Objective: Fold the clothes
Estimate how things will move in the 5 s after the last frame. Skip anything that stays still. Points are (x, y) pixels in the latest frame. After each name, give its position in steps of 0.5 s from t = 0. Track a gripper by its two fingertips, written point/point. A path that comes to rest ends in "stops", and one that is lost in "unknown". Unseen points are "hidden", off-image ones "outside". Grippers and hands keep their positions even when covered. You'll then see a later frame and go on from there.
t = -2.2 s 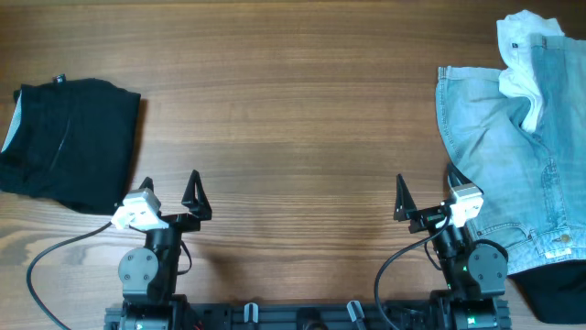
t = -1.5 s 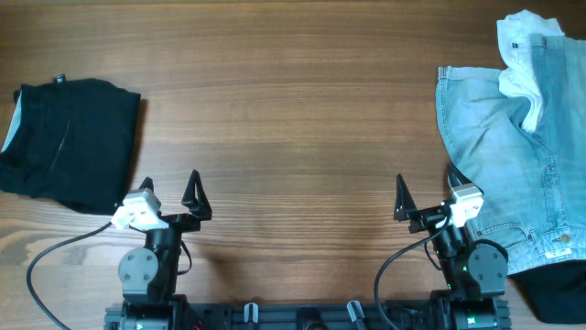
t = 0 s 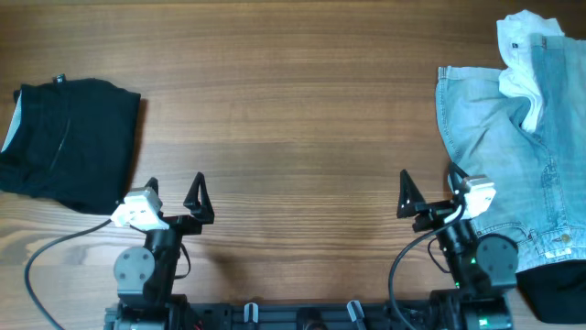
light blue denim shorts: (526, 158) (525, 154) (524, 151) (510, 146) (463, 144) (451, 145) (451, 145) (451, 145) (396, 145) (291, 141) (258, 143)
white garment: (525, 61) (525, 60) (526, 59) (523, 55) (518, 48) (519, 47) (519, 47) (519, 47) (503, 56) (472, 72) (470, 78)
large black shirt: (559, 261) (552, 256) (545, 251) (523, 235) (490, 211) (490, 211) (490, 211) (490, 211) (463, 206) (419, 198) (425, 198)
robot's left gripper: (156, 178)/(199, 174) (155, 167)/(200, 154) (159, 169)/(203, 155) (159, 169)/(203, 155) (159, 168)/(203, 155) (171, 161)/(213, 149) (289, 166)/(324, 168) (347, 195)/(365, 195) (327, 176)/(327, 176) (131, 112)/(131, 111) (163, 142)/(179, 123)
robot's right gripper: (403, 171)/(448, 164) (404, 143)/(452, 141) (440, 174)/(462, 177) (446, 115)/(447, 115) (409, 114)/(410, 114) (359, 113)/(378, 113) (413, 139)/(449, 151) (415, 142)/(451, 154) (439, 140)/(476, 156) (433, 148)/(467, 160) (365, 170)/(380, 172)

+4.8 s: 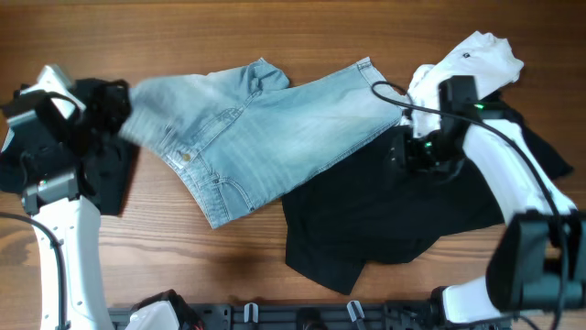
light blue denim shorts: (258, 136) (257, 154) (257, 172) (256, 180) (273, 171) (279, 167) (278, 168) (277, 169) (278, 153) (279, 136) (279, 136)
white garment: (462, 77) (481, 79) (499, 82) (506, 82) stops
large black shirt: (412, 198) (443, 197) (475, 196) (487, 196) stops
robot's left gripper: (115, 100)/(129, 85) (229, 174)/(249, 160) (217, 254)/(244, 240) (217, 262)/(246, 247) (217, 262)/(246, 247) (217, 258)/(243, 245) (163, 134)/(200, 117) (179, 145)/(206, 131) (184, 103)/(184, 103) (178, 144)/(190, 136) (227, 207)/(240, 199)
robot's right gripper: (384, 164)/(400, 167) (410, 171)/(429, 177) (483, 120)/(510, 142) (274, 131)/(300, 114) (306, 85)/(307, 85) (366, 92)/(398, 86) (348, 96)/(386, 97) (289, 102)/(308, 110) (350, 62)/(376, 69) (397, 102)/(427, 111) (383, 109)/(415, 119)

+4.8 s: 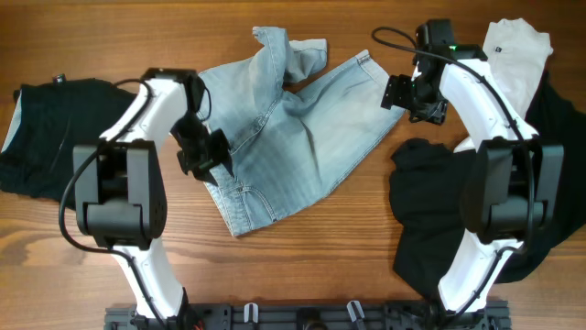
light blue denim shorts: (279, 136) (279, 138) (251, 135) (257, 133) (263, 131) (267, 132) (269, 135) (270, 137) (270, 137) (275, 135) (276, 136)
robot's left gripper: (219, 183)/(233, 175) (225, 208)/(236, 199) (145, 170)/(155, 158) (195, 144)/(209, 136) (198, 160)/(216, 149) (201, 164)/(217, 154) (201, 164)/(218, 153) (201, 164)/(218, 153) (201, 164)/(219, 153) (204, 165)/(221, 153) (197, 179)/(216, 168)
robot's right gripper: (387, 106)/(421, 116) (394, 132)/(395, 132) (353, 170)/(362, 171) (312, 54)/(343, 53) (312, 63)/(313, 63) (386, 20)/(408, 32) (276, 65)/(303, 66) (338, 81)/(351, 84) (307, 72)/(311, 72) (377, 105)/(382, 106) (393, 94)/(411, 98)

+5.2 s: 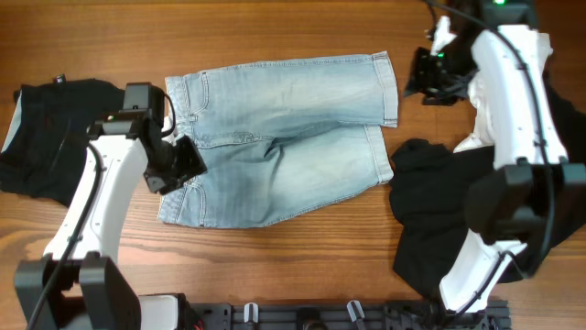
light blue denim shorts: (275, 138) (275, 138) (274, 138) (272, 143) (280, 134) (289, 126) (284, 124) (283, 123) (271, 132) (257, 143) (280, 144)
robot's left gripper: (185, 183)/(205, 171) (175, 229)/(194, 210) (189, 222)/(189, 222) (191, 236)/(191, 235) (176, 197)/(176, 197) (183, 133)/(183, 132) (166, 134)/(182, 117) (176, 165)/(192, 145) (178, 139)/(180, 138) (177, 128)/(179, 127) (252, 99)/(253, 99)
robot's right gripper: (404, 94)/(422, 101) (370, 176)/(395, 190) (359, 186)/(382, 200) (360, 174)/(377, 186) (420, 136)/(420, 136) (411, 97)/(411, 98) (372, 78)/(388, 84) (330, 105)/(348, 107) (279, 159)/(286, 158) (285, 137)/(299, 133) (340, 147)/(352, 146)

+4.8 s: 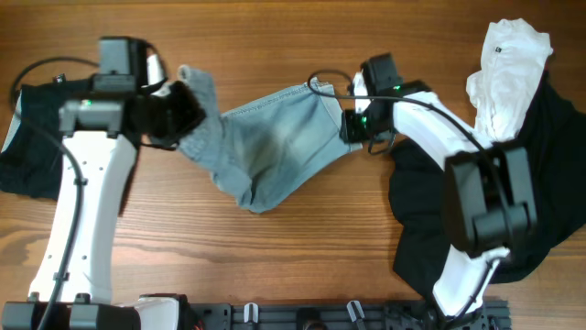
light blue denim shorts: (265, 142) (302, 147) (310, 146) (170, 145) (55, 144) stops
robot's left gripper: (202, 116)/(204, 115) (283, 101)/(301, 95) (248, 150)/(274, 134) (172, 104)/(172, 103) outside/(18, 138) (168, 119)/(213, 105) (158, 138)/(214, 135) (104, 225)/(165, 221) (127, 217)/(180, 206) (128, 226)/(180, 215) (128, 226)/(180, 215)
robot's right gripper: (342, 137)/(356, 137) (360, 151)/(382, 154) (403, 113)/(430, 119) (403, 115)/(430, 122) (401, 115)/(432, 122) (399, 98)/(438, 113) (430, 115)/(471, 131) (441, 158)/(485, 176) (427, 161)/(468, 181) (448, 158)/(494, 179) (441, 134)/(496, 135)

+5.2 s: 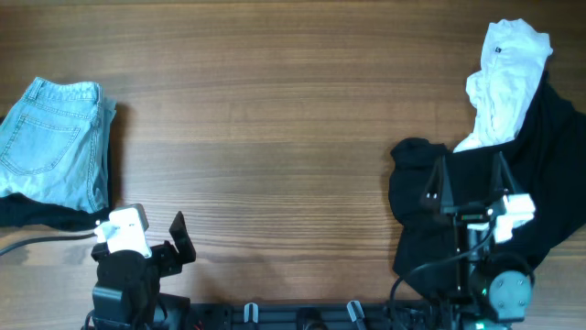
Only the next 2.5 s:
robot's left gripper: (128, 226)/(180, 215) (128, 226)/(180, 215) (128, 226)/(180, 215) (128, 226)/(180, 215) (150, 174)/(198, 173) (153, 177)/(199, 174)
robot's right gripper: (440, 156)/(496, 153) (401, 174)/(450, 165) stops

